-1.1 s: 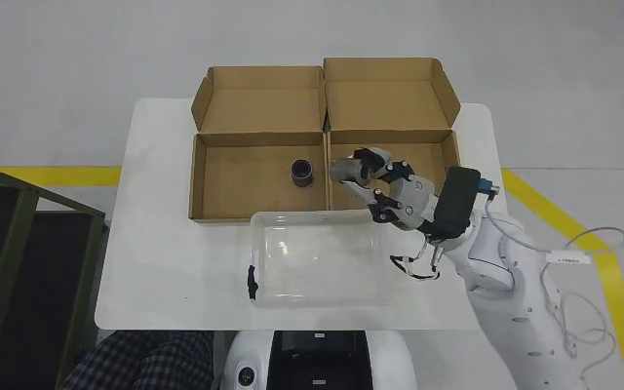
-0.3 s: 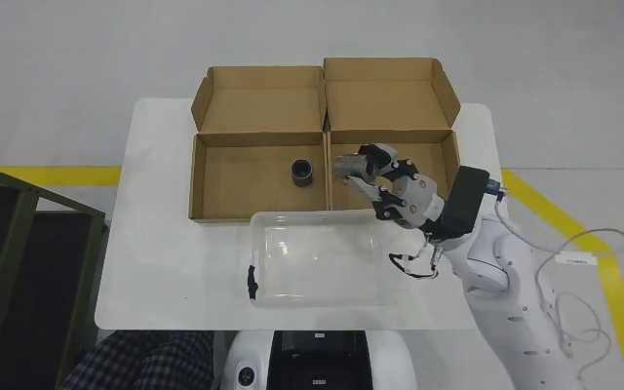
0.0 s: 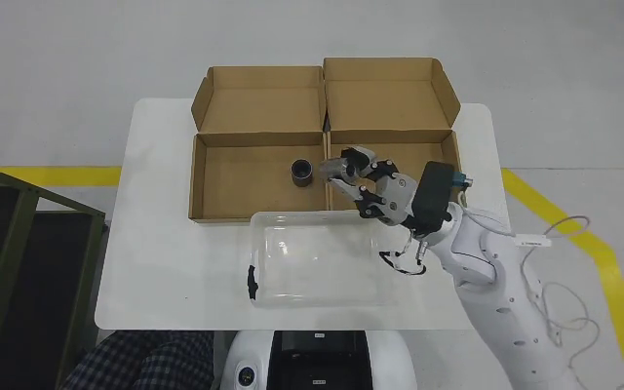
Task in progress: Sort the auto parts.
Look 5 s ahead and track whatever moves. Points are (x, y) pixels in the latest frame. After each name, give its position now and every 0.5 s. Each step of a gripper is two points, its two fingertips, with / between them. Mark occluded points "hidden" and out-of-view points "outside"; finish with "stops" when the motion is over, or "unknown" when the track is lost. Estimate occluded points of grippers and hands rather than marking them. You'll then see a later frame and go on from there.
silver metal cylinder: (335, 170) (296, 177) (286, 187) hidden hidden hidden hidden (300, 200) stops
robot's right gripper: (330, 178)/(340, 158) (286, 183)/(294, 167) (270, 193)/(277, 178) (272, 195)/(279, 181) (273, 193)/(280, 180) (271, 195)/(281, 176) (262, 191)/(272, 171) (284, 195)/(296, 170) (345, 203)/(384, 155) (394, 214)/(447, 171) (427, 220)/(484, 189)

